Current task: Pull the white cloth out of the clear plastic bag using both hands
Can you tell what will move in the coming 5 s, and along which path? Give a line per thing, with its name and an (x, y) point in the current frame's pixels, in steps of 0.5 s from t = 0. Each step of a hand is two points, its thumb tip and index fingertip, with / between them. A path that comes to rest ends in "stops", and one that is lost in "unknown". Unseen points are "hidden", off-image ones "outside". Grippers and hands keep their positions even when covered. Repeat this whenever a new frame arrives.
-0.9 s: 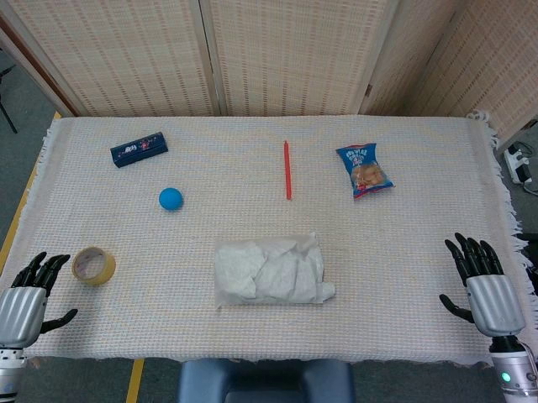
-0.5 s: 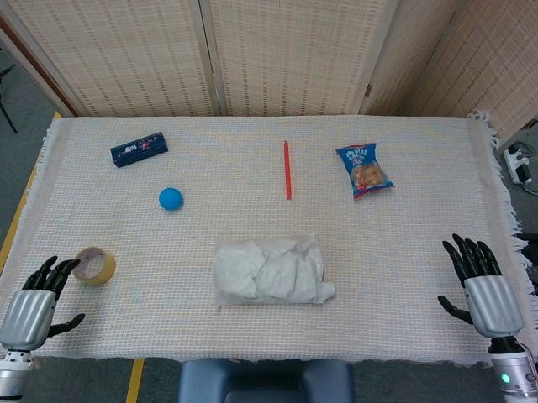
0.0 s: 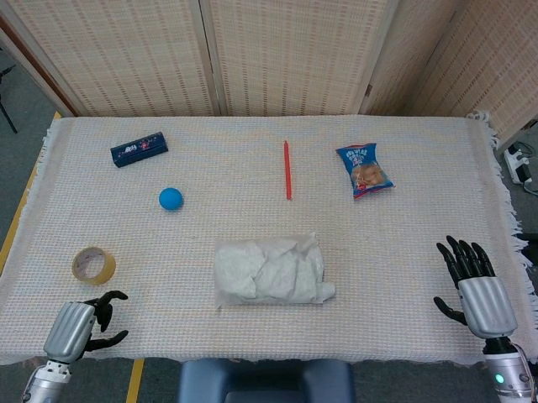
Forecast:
left robot hand: (127, 332)/(127, 298) (165, 332)/(165, 309) (194, 325)/(194, 313) (206, 315)/(205, 306) (215, 320)/(213, 301) (221, 315)/(216, 298) (220, 309)/(215, 296) (218, 301)/(215, 298) (215, 301)/(212, 300) (212, 299)/(208, 297) (208, 296)/(204, 294)
right robot hand: (435, 298)/(438, 244) (436, 294)/(440, 240) (437, 291)/(441, 237) (439, 288)/(444, 235) (442, 287)/(448, 233) (444, 286)/(450, 232) (443, 286)/(449, 233) (439, 285)/(443, 233) (421, 280)/(423, 233) (373, 289)/(368, 263) (339, 300)/(332, 282)

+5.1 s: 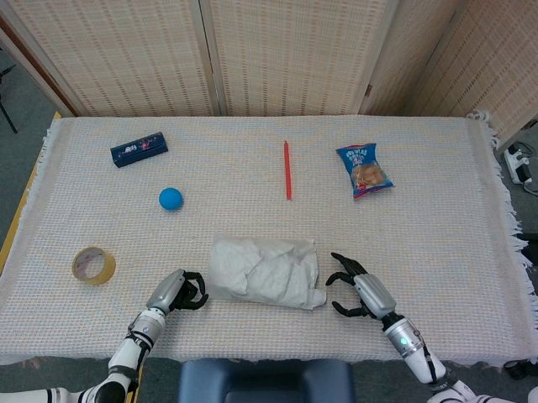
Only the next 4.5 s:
white cloth: (266, 273) (265, 273) (264, 272) (265, 272) (272, 273) (292, 274) (327, 275) (369, 272) stops
clear plastic bag: (263, 271) (263, 271) (261, 271) (260, 270) (258, 270) (246, 269) (217, 260) (187, 259) stops
left robot hand: (208, 295)/(203, 293) (208, 293)/(204, 292) (206, 291)/(201, 290) (204, 290)/(200, 288) (201, 287)/(196, 286) (187, 279)/(182, 278) (157, 266)/(153, 265) (124, 261)/(120, 261) (128, 268)/(118, 259) (114, 290)/(97, 252)
right robot hand: (333, 302)/(326, 285) (325, 300)/(320, 291) (326, 293)/(321, 294) (331, 290)/(326, 296) (345, 285)/(339, 292) (377, 276)/(370, 282) (427, 259)/(420, 263) (475, 243)/(467, 245) (466, 250)/(471, 218) (448, 276)/(454, 224)

